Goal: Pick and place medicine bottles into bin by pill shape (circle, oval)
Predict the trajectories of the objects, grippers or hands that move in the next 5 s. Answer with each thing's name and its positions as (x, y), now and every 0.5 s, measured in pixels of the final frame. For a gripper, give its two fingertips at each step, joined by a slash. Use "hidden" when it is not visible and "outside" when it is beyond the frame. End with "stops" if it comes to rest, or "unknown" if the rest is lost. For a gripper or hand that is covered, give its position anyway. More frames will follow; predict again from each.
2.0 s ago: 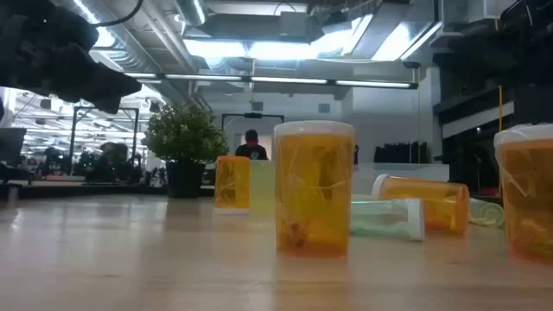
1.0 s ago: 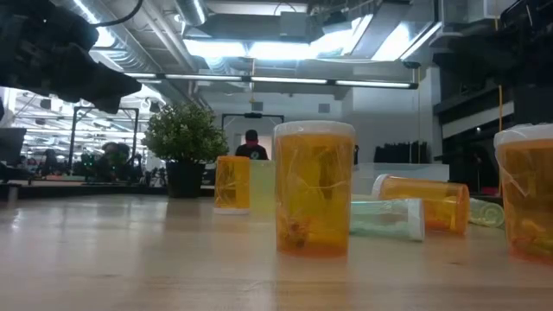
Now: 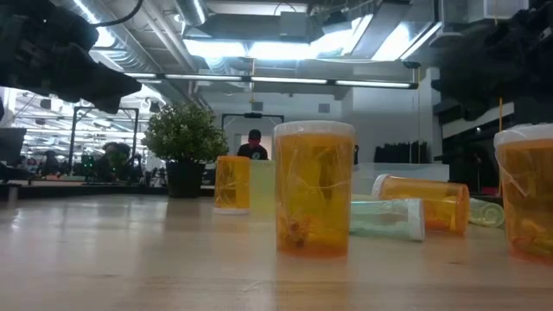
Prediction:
robot's left gripper: (139, 87)/(135, 84) (139, 87)/(135, 84) (139, 87)/(135, 84) (139, 87)/(135, 84) (139, 87)/(135, 84) (142, 87)/(138, 86) (142, 88)/(139, 85) (150, 90)/(149, 87) (159, 75)/(158, 72) (217, 61)/(217, 60) (226, 121)/(226, 121)
robot's right gripper: (442, 73)/(428, 91) (437, 127)/(426, 143) (410, 69)/(407, 85) (410, 81)/(407, 95) (411, 79)/(407, 93) (409, 82)/(407, 94) (408, 79)/(409, 93) (408, 82)/(411, 93) (410, 61)/(408, 81) stops

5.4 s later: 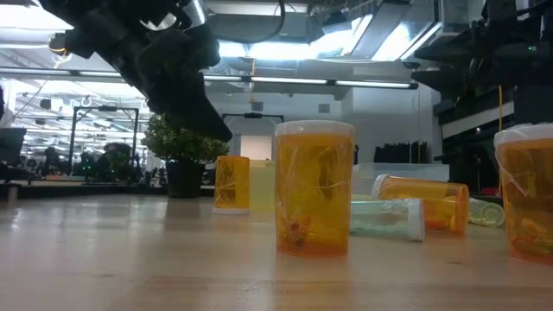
small orange pill bottle with white cap: (232, 185) (232, 185) (233, 185) (233, 185) (233, 185) (235, 185) (230, 185) (224, 184) (348, 162) (377, 194) (377, 194)
large orange pill bottle with white cap: (421, 204) (421, 204) (421, 204) (421, 204) (421, 204) (421, 204) (421, 204) (421, 204) (421, 204) (500, 210) (501, 210)
robot's left gripper: (228, 138)/(228, 137) (223, 149)/(223, 149) (222, 151)/(222, 151) (229, 136)/(229, 136) (216, 154)/(216, 154) (225, 155)/(225, 155) (212, 165)/(212, 165) (197, 170)/(197, 170) (142, 201)/(142, 201) (170, 173)/(170, 173) (197, 157)/(197, 157)
robot's right gripper: (411, 59)/(408, 79) (411, 59)/(408, 79) (411, 60)/(408, 80) (410, 66)/(407, 85) (410, 66)/(407, 85) (410, 66)/(407, 85) (411, 66)/(407, 85) (410, 69)/(407, 88) (411, 74)/(407, 93) stops

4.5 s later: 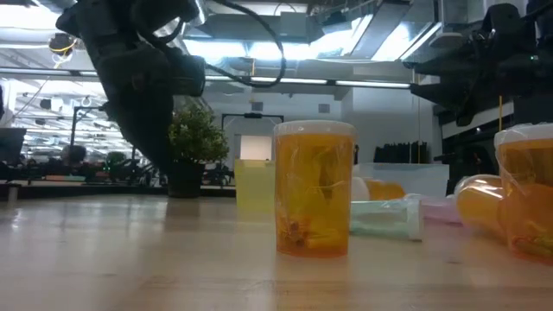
small orange pill bottle with white cap: (377, 194) (377, 194) (377, 194) (377, 194) (376, 194) (375, 194) (373, 194) (370, 186) (362, 149) (370, 123) (388, 105)
robot's left gripper: (170, 173)/(170, 173) (197, 157)/(197, 157) (211, 150)/(211, 150) (217, 150)/(218, 150) stops
robot's right gripper: (411, 75)/(407, 94) (413, 76)/(408, 95) (405, 55)/(399, 73) (395, 112)/(388, 123) (390, 151)/(376, 160) (376, 168)/(359, 169) (384, 213)/(366, 207) (372, 216)/(359, 211) (354, 197)/(351, 196) (368, 102)/(371, 104) (375, 116)/(385, 116)

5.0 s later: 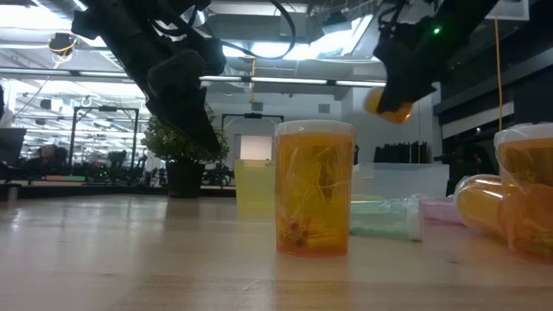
small orange pill bottle with white cap: (388, 105) (394, 145) (378, 137) (375, 166) (373, 189) stops
robot's right gripper: (375, 116)/(385, 116) (380, 154)/(391, 155) (362, 145)/(376, 148) (360, 144)/(376, 147) (348, 117)/(355, 135) (411, 128)/(410, 150) (440, 166)/(455, 179) (458, 220)/(472, 223) (469, 227)/(475, 226) (398, 151)/(400, 156) (295, 121)/(299, 125)

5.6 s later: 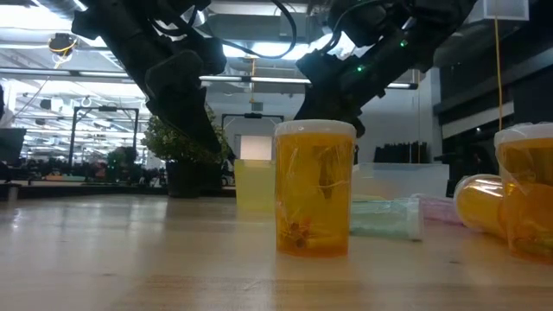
pale green vial: (359, 205) (359, 205) (359, 205) (359, 205) (359, 205) (359, 205) (359, 205) (357, 204) (344, 193) (308, 154) (280, 152)
robot's right gripper: (285, 138)/(294, 145) (311, 137)/(313, 146) (351, 164)/(343, 166) (331, 155)/(324, 155) (358, 189)/(348, 182) (351, 205)/(341, 195) (358, 221)/(345, 211) (367, 221)/(352, 211) (357, 217)/(348, 210) (299, 154)/(290, 153) (263, 139)/(262, 135)

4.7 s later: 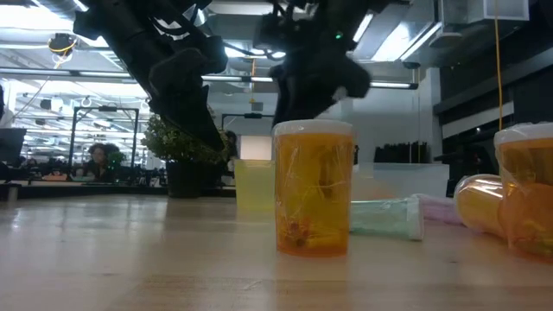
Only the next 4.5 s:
pale green vial: (291, 136) (275, 175) (271, 199) stops
robot's right gripper: (277, 144)/(272, 141) (264, 141)/(264, 137) (290, 150)/(289, 148) (344, 160)/(336, 159) (416, 171)/(412, 166) (452, 168)/(447, 162) (474, 174)/(471, 174) (427, 175)/(430, 179) (431, 210)/(434, 207) (439, 230)/(439, 224)

